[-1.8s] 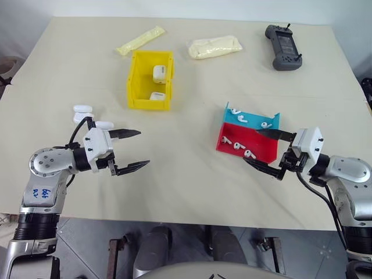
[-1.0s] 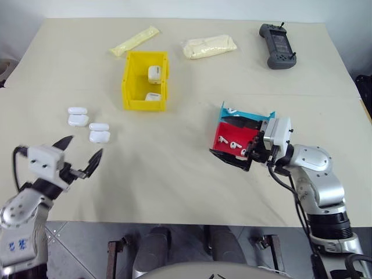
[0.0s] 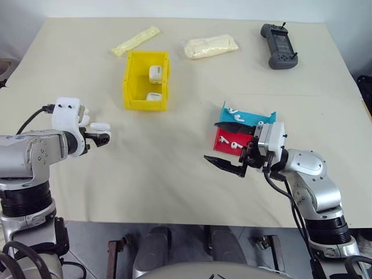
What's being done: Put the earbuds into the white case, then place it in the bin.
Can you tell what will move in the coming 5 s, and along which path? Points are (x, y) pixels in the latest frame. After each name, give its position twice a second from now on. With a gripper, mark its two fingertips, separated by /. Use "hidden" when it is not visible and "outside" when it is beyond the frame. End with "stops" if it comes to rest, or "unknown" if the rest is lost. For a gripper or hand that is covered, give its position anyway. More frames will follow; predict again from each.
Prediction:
white earbud charging case: (101, 133) (102, 132) (102, 132) (102, 132) (102, 122) (148, 131) (194, 140) (219, 145) (213, 145) stops
white earbud: (239, 118) (240, 118) (240, 119) (240, 119) (240, 119) (242, 119) (243, 119) stops
left gripper: (83, 137)/(109, 137) (87, 136)/(112, 136) (91, 136)/(114, 136) (92, 137)/(113, 137) (91, 126)/(114, 128) (141, 128)/(159, 143) (192, 130)/(203, 158) (219, 132)/(227, 165) (214, 134)/(221, 165) stops
right gripper: (214, 124)/(203, 156) (215, 123)/(203, 154) (216, 122)/(203, 154) (216, 123)/(203, 154) (215, 124)/(202, 155) (246, 136)/(233, 165) (277, 148)/(263, 176) (282, 143)/(267, 170) (261, 142)/(252, 167) (254, 142)/(249, 163) (250, 142)/(246, 160)

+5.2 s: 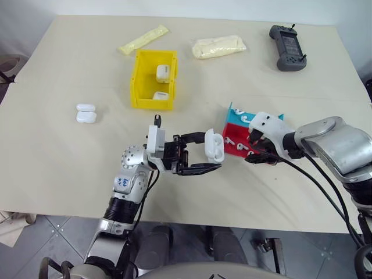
white earbud charging case: (214, 146) (213, 145) (212, 148) (208, 146) (206, 145) (207, 143) (206, 142) (207, 140) (204, 142) (200, 146) (204, 144)
white earbud: (253, 155) hidden hidden (246, 117) (219, 126) (215, 131) (212, 130) (212, 133) (209, 136) (204, 141) (208, 139)
left gripper: (214, 136)/(222, 165) (213, 135)/(221, 164) (212, 137)/(219, 167) (208, 137)/(214, 166) (206, 136)/(213, 164) (207, 135)/(214, 164) (206, 134)/(213, 162) (207, 131)/(215, 160) (205, 133)/(212, 161) (200, 137)/(206, 165) (203, 135)/(210, 163)
right gripper: (249, 142)/(245, 159) (249, 148)/(248, 157) (254, 153)/(252, 159) (245, 112)/(239, 120) (218, 119)/(212, 129) (214, 125)/(208, 134) (211, 122)/(205, 132) (213, 117)/(203, 135) (253, 126)/(238, 149) (316, 144)/(295, 165) (281, 111)/(269, 136)

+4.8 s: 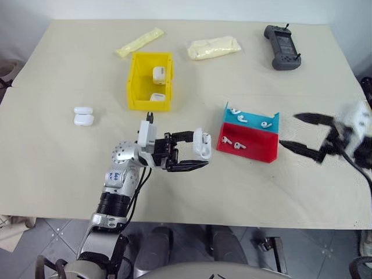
white earbud charging case: (202, 144) (206, 144) (206, 143) (205, 143) (204, 144) (203, 144) (204, 142) (203, 139) (203, 136) stops
white earbud: (206, 139) (209, 138) (209, 138) (208, 138) (208, 138) (207, 139) (207, 137) (207, 134) (207, 131) stops
white earbud: (242, 119) (242, 118) (239, 119) (237, 119) hidden hidden hidden hidden (224, 114) (208, 133) (206, 137)
left gripper: (202, 135)/(209, 163) (205, 135)/(213, 163) (206, 135)/(214, 162) (205, 135)/(213, 161) (204, 135)/(212, 162) (203, 136)/(212, 161) (203, 133)/(212, 160) (203, 131)/(211, 158) (203, 129)/(211, 155) stops
right gripper: (294, 116)/(279, 141) (263, 104)/(253, 128) (241, 103)/(237, 123) (235, 108)/(232, 124) (235, 113)/(233, 124) (237, 115)/(235, 122) (246, 109)/(244, 115) (242, 101)/(240, 106) (225, 107)/(223, 111) (210, 126)/(208, 130) (208, 130)/(206, 136)

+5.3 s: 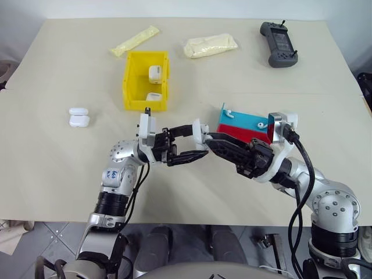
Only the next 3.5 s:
white earbud charging case: (201, 134) (199, 142) (198, 153) (200, 159) (186, 141) (153, 105) (144, 75) (149, 85)
left gripper: (201, 128)/(209, 152) (199, 134)/(205, 157) (199, 143)/(202, 166) (200, 148)/(202, 171) (184, 132)/(190, 153) (146, 100)/(163, 114) (136, 72)/(156, 77) (140, 68)/(163, 76)
right gripper: (208, 133)/(205, 141) (202, 137)/(200, 146) (197, 143)/(196, 149) (196, 149)/(195, 152) (224, 139)/(216, 151) (254, 115)/(234, 145) (249, 112)/(229, 141) (246, 110)/(226, 139)

